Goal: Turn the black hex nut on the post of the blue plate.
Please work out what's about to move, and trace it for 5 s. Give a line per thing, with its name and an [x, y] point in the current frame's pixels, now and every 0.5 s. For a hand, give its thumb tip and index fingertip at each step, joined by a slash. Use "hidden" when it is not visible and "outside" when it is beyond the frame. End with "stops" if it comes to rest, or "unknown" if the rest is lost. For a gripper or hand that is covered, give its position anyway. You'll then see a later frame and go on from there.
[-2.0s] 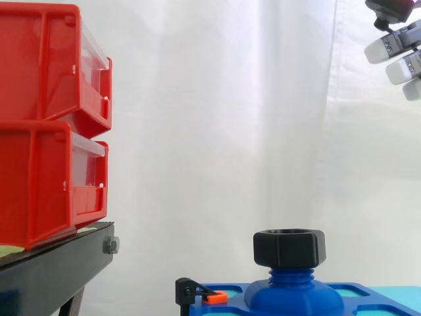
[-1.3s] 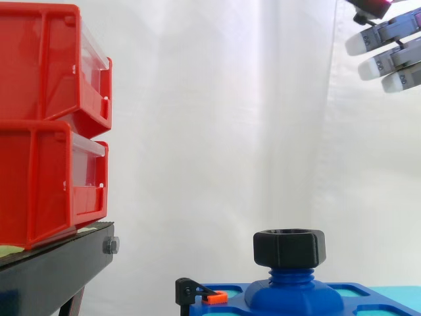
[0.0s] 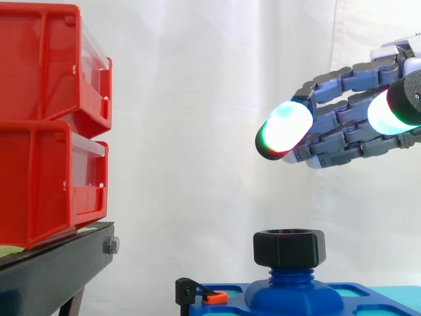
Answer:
five-fingered robot hand: [374, 118]/[272, 151] [360, 141]/[260, 147] [335, 163]/[241, 154] [304, 186]/[215, 168] [309, 217]/[205, 188] [315, 234]/[199, 198] [308, 237]/[197, 211] [299, 255]/[195, 227] [295, 252]/[199, 230] [291, 249]/[203, 232] [292, 251]/[205, 235]

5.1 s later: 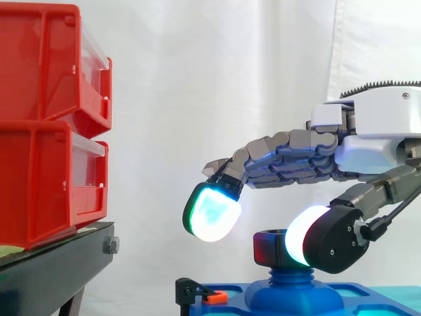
five-fingered robot hand: [293, 251]/[206, 235] [292, 257]/[207, 237] [294, 257]/[213, 241] [297, 258]/[218, 245] [302, 259]/[222, 250] [307, 260]/[227, 254] [308, 259]/[229, 255] [308, 257]/[230, 253] [307, 253]/[230, 249] [307, 245]/[229, 245] [312, 247]/[231, 247]

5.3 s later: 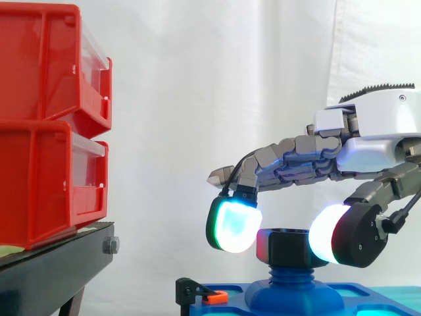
five-fingered robot hand: [316, 248]/[232, 248] [317, 247]/[234, 248] [319, 239]/[241, 249] [324, 233]/[246, 250] [334, 219]/[251, 243] [348, 212]/[262, 239] [371, 210]/[286, 241] [376, 214]/[290, 245] [384, 209]/[295, 242] [396, 212]/[303, 245] [405, 204]/[318, 243]

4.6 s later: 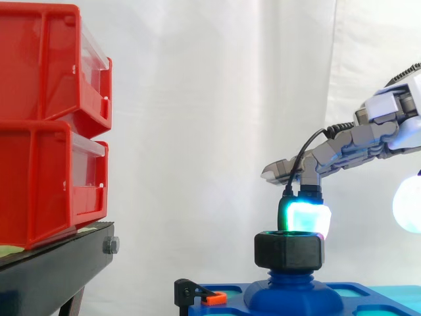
five-fingered robot hand: [398, 212]/[304, 245] [406, 203]/[320, 243] [418, 196]/[328, 241] [404, 178]/[299, 202] [390, 159]/[271, 164] [365, 176]/[243, 166] [332, 217]/[215, 195] [324, 250]/[214, 223] [326, 251]/[218, 226] [326, 251]/[220, 228] [328, 254]/[224, 232]

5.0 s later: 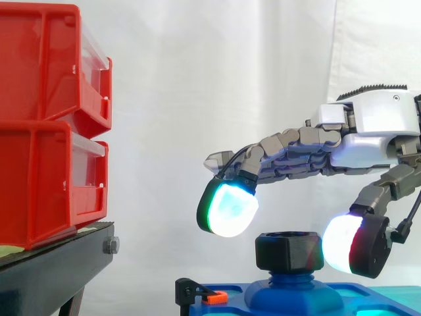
five-fingered robot hand: [328, 254]/[224, 232] [327, 249]/[227, 236] [333, 253]/[233, 245] [339, 257]/[235, 249] [345, 255]/[237, 249] [352, 255]/[245, 253] [360, 257]/[258, 257] [371, 252]/[269, 255] [381, 246]/[277, 250] [397, 244]/[290, 251] [413, 241]/[303, 250]

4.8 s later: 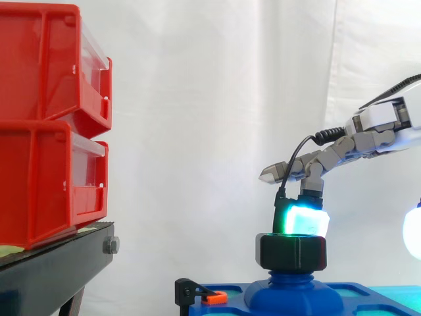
five-fingered robot hand: [408, 242]/[300, 250] [420, 239]/[308, 250] [420, 240]/[314, 252] [420, 227]/[322, 243] [418, 192]/[314, 210] [373, 187]/[264, 181] [343, 221]/[238, 203] [332, 239]/[230, 218] [328, 252]/[227, 230] [326, 259]/[227, 240] [332, 264]/[233, 247]

